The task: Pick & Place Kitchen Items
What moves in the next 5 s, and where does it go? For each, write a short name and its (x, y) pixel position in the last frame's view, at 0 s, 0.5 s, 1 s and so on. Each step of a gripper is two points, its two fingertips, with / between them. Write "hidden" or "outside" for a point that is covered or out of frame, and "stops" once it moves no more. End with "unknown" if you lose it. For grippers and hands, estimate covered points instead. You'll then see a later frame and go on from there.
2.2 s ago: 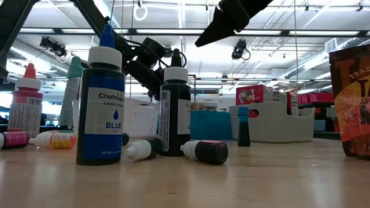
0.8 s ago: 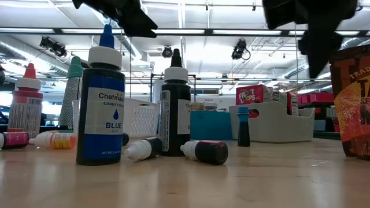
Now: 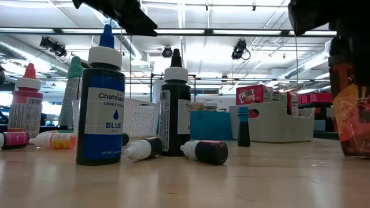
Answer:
orange and brown snack pouch: (362, 102) (232, 55) (199, 62) (223, 96) (228, 115) stops
robot's right gripper: (360, 87)/(358, 90) (235, 31)/(235, 31) (200, 47)/(200, 47) (220, 81)/(220, 81) (224, 94)/(223, 93) (218, 69)/(216, 67) (256, 32)/(254, 38) (253, 27)/(251, 35) (362, 40)/(359, 50) outside outside

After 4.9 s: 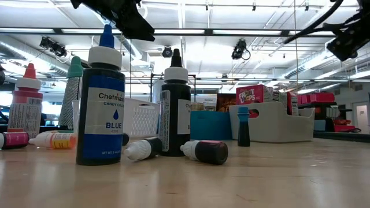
green spice jar: hidden hidden (220, 45) (215, 70) (208, 105) (214, 116) stops
robot's left gripper: (154, 40)/(154, 33) (154, 40)/(154, 32) (154, 39)/(154, 32) (154, 40)/(154, 32) (154, 40)/(154, 33) (154, 40)/(154, 33) (154, 40)/(154, 33) (156, 35)/(153, 25) (158, 29)/(153, 17) (159, 27)/(154, 15) (158, 31)/(156, 23)
robot's right gripper: outside outside (274, 47)/(280, 54) (209, 63)/(214, 65) (218, 98)/(222, 99) (225, 107)/(229, 106) (220, 104)/(225, 102) (225, 62)/(231, 69) (273, 9)/(273, 29) outside outside

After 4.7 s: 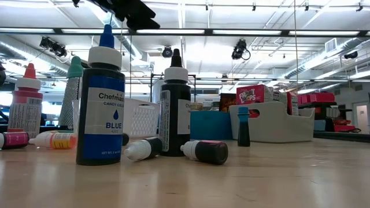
small red box: hidden hidden hidden hidden hidden hidden (351, 72) (209, 76) (212, 95) (214, 113) (216, 121)
robot's left gripper: (159, 28)/(154, 17) (157, 33)/(156, 25) (157, 33)/(156, 25) (157, 33)/(156, 25) (157, 33)/(156, 25) (157, 33)/(156, 25) (160, 28)/(159, 21) (158, 32)/(158, 26) (155, 35)/(156, 29) (154, 33)/(155, 27) (150, 36)/(152, 28)
robot's right gripper: outside outside outside outside outside outside (351, 86)/(343, 92) (201, 80)/(205, 79) (208, 107)/(211, 105) (205, 116)/(206, 113) (193, 105)/(198, 103)

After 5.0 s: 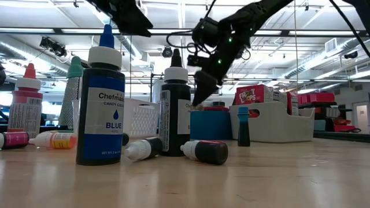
large pink food coloring bottle: (26, 106) (26, 106) (26, 106) (26, 106) (26, 106) (26, 106) (26, 106) (26, 106) (37, 107) hidden hidden
robot's left gripper: (150, 36)/(152, 28) (124, 19)/(122, 4) (115, 34)/(104, 19) (92, 54)/(66, 37) (71, 55)/(27, 36) (64, 94)/(23, 85) (66, 99)/(31, 86) (63, 99)/(36, 81) (64, 110)/(51, 105) (113, 61)/(115, 57) (114, 81)/(120, 79)
robot's right gripper: (193, 105)/(198, 103) (174, 58)/(180, 64) (161, 31)/(163, 43) (160, 35)/(161, 45) (166, 50)/(166, 59) (164, 47)/(164, 56) (162, 44)/(162, 53) (161, 43)/(161, 52) (161, 43)/(161, 52) (156, 34)/(157, 44) (154, 31)/(155, 41)

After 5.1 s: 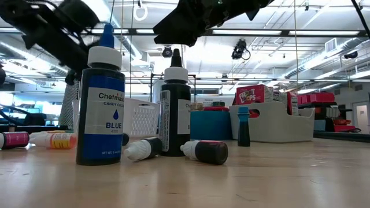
large black food coloring bottle: (175, 106) (175, 106) (175, 106) (175, 106) (175, 106) (175, 106) (166, 92) (158, 79) (150, 75) (146, 111) (145, 115)
robot's left gripper: (112, 89)/(119, 88) (115, 110)/(123, 109) (114, 114)/(123, 115) (121, 103)/(132, 103) (122, 100)/(132, 100) (141, 56)/(142, 44) (139, 51)/(139, 38) (138, 46)/(138, 32) (131, 22)/(129, 7) (130, 25)/(128, 11) (130, 25)/(126, 11)
robot's right gripper: (154, 32)/(155, 41) (154, 39)/(161, 45) (153, 45)/(158, 50) (164, 49)/(165, 59) (168, 36)/(165, 51) (174, 30)/(166, 52) (172, 70)/(166, 83) (156, 62)/(159, 66) (146, 60)/(151, 63) (143, 96)/(149, 97) (139, 91)/(149, 92)

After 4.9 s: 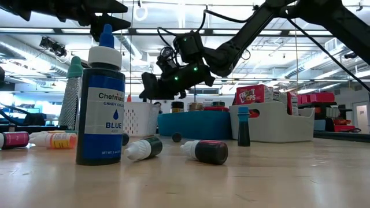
large blue food coloring bottle: (102, 101) (102, 101) (102, 101) (102, 101) (110, 102) (146, 81) (125, 56) (113, 90) hidden hidden (108, 114)
small green-label dropper bottle: (144, 148) (144, 148) (144, 148) (144, 148) (144, 148) (181, 149) (187, 149) stops
robot's left gripper: (130, 25)/(127, 11) (131, 19)/outside outside (143, 26)/outside (143, 83)/(111, 68) (169, 74)/(166, 70) (131, 38)/(135, 36) (112, 84)/(119, 83) (111, 106)/(119, 106) (112, 106)/(121, 106) (116, 101)/(125, 99)
robot's right gripper: (140, 96)/(149, 97) (149, 54)/(157, 58) (151, 40)/(159, 45) (149, 36)/(157, 44) (150, 40)/(158, 46) (151, 41)/(159, 48) (195, 67)/(204, 67) (191, 67)/(199, 67) (184, 61)/(192, 61) stops

